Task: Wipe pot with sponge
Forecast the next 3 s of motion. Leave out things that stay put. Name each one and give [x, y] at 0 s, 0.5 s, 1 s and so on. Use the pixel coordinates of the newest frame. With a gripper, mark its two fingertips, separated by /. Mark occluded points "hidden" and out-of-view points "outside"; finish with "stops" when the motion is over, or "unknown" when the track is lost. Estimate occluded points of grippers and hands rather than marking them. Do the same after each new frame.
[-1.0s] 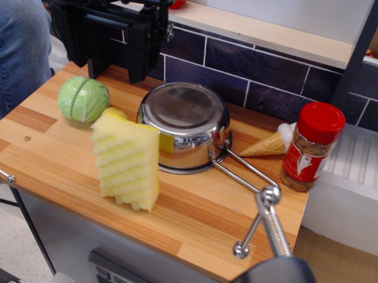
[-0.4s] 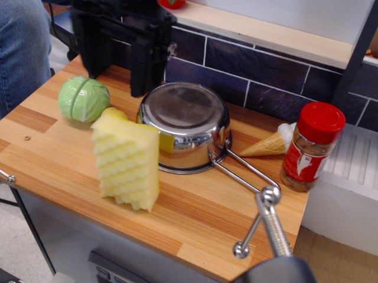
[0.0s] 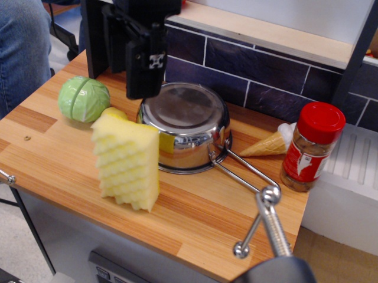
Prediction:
yellow sponge: [127, 162] [127, 162] [127, 162] [130, 161] [123, 166] [138, 124] [163, 85]
black robot gripper: [119, 71]/[142, 97] [131, 103]/[125, 129] [142, 134]/[107, 161] [148, 147]/[122, 172] [138, 156]/[127, 169] [151, 94]/[145, 104] [173, 43]/[172, 52]

